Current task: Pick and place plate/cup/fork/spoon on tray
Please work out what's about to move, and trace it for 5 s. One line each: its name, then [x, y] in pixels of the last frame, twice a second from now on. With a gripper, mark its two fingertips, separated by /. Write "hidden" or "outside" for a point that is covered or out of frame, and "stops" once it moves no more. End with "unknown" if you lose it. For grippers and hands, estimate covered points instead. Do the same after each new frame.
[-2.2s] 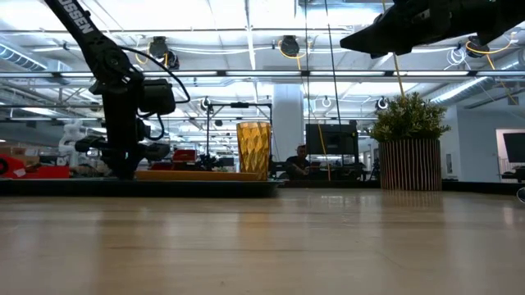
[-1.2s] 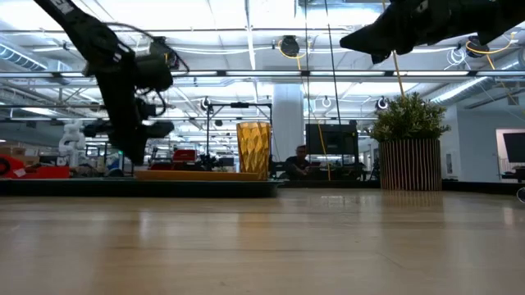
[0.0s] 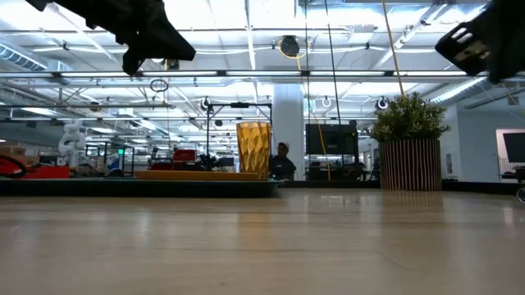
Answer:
metal spoon with yellow handle: [522, 195] [522, 195] [522, 195] hidden [502, 188] [442, 158] [382, 127] [355, 116] [352, 117] [354, 117] [357, 117]
robot's left gripper: [195, 58]/[196, 55] [195, 60]/[196, 56] [222, 32]/[222, 27] [227, 22]/[227, 18] [227, 28]/[227, 23] [230, 26]/[233, 7] [240, 34]/[245, 15] [289, 55]/[300, 43] [303, 93]/[316, 91] [308, 103]/[311, 103] [316, 95]/[317, 95]
robot's right gripper: [511, 70]/[498, 75] outside outside outside [503, 183]/[502, 182] [416, 139]/[416, 139] [398, 135]/[398, 135] [372, 127]/[372, 127] stops

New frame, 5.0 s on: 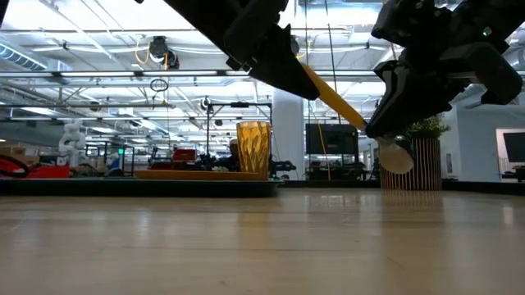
metal spoon with yellow handle: [357, 117] [384, 99] [410, 78] [420, 66] [392, 88] [360, 96] [340, 86] [337, 89] [329, 83] [320, 85] [316, 88]
robot's left gripper: [316, 95]/[317, 95] [327, 73]/[327, 74] [339, 49]/[339, 50] [345, 27]/[344, 28] [326, 25]/[327, 26] outside [313, 18]/outside [315, 47]/[334, 26] [326, 61]/[345, 71] [318, 81]/[330, 91] [319, 85]/[327, 91]
robot's right gripper: [370, 128]/[370, 128] [385, 106]/[379, 108] [427, 82]/[405, 96] [440, 82]/[430, 89] [417, 111]/[415, 111] [352, 107]/[352, 107] [348, 105]/[348, 105] [351, 103]/[351, 102] [342, 90]/[342, 89] [331, 92]/[331, 91] [329, 93]/[329, 92]

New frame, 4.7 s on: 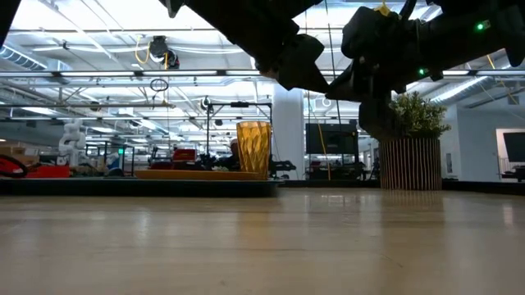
metal spoon with yellow handle: [318, 86] [314, 90] [312, 93] [312, 94] [312, 94] [306, 95] [276, 94] [209, 89] [148, 88] [114, 110] [100, 143]
robot's left gripper: [318, 82]/[327, 90] [318, 85]/[327, 93] [317, 95]/[322, 100] [314, 100]/[321, 105] [317, 100]/[319, 102] [318, 98]/[321, 100] [296, 93]/[298, 94] [230, 92]/[232, 92] [152, 106]/[155, 108] [118, 124]/[121, 127] [96, 154]/[101, 156]
robot's right gripper: [331, 93]/[331, 91] [328, 94]/[328, 93] [327, 95]/[327, 94] [327, 94]/[327, 93] [327, 94]/[327, 93] [325, 96]/[326, 87] [324, 100]/[325, 82] [327, 81]/[328, 63] [327, 79]/[328, 61] [331, 77]/[334, 60] [336, 76]/[339, 58]

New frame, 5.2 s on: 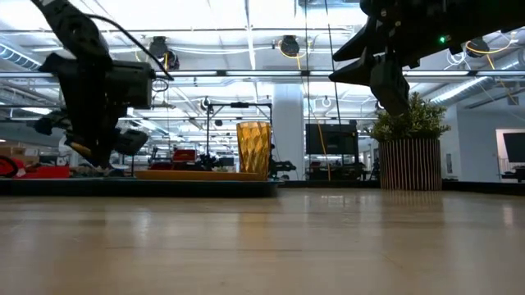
robot's left gripper: [101, 166]/[105, 167] [99, 178]/[104, 179] [102, 181]/[107, 182] [100, 182]/[108, 184] [103, 177]/[111, 178] [87, 172]/[95, 172] [80, 183]/[88, 183] [79, 182]/[88, 183] [82, 180]/[91, 181] [87, 191]/[96, 191] [94, 185]/[103, 186]

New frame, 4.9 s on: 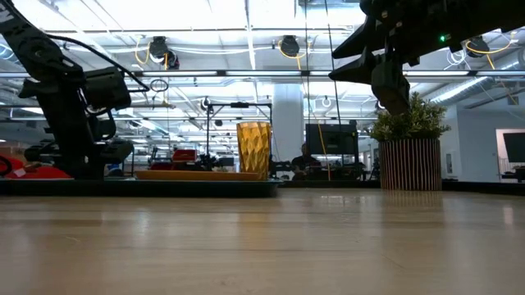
robot's left gripper: [93, 186]/[102, 187] [106, 180]/[115, 180] [127, 167]/[134, 166] [79, 165]/[80, 166] [61, 179]/[61, 179] [75, 184]/[76, 184] [75, 185]/[75, 185] [74, 186]/[74, 186] [68, 193]/[69, 193] [87, 184]/[87, 184] [97, 175]/[97, 175]
robot's right gripper: [335, 74]/[338, 56] [335, 74]/[338, 56] [335, 74]/[338, 56] [335, 75]/[337, 56] [333, 52]/[336, 35] [333, 41]/[337, 24] stops

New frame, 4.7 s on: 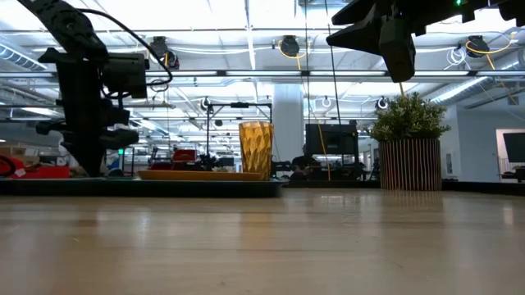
robot's left gripper: [96, 176]/[96, 177] [127, 168]/[127, 168] [176, 89]/[176, 89] [175, 71]/[175, 71] [160, 86]/[160, 85] [161, 81]/[161, 81] [163, 74]/[163, 74] [163, 71]/[163, 71] [163, 68]/[162, 68] stops
robot's right gripper: [333, 41]/[337, 24] [333, 41]/[337, 25] [329, 10]/[329, 10] [365, 9]/[365, 9] [406, 27]/[406, 27] [407, 22]/[407, 22] [389, 42]/[389, 42] [399, 55]/[399, 55] [409, 46]/[409, 46] [420, 40]/[420, 40] [414, 62]/[414, 62]

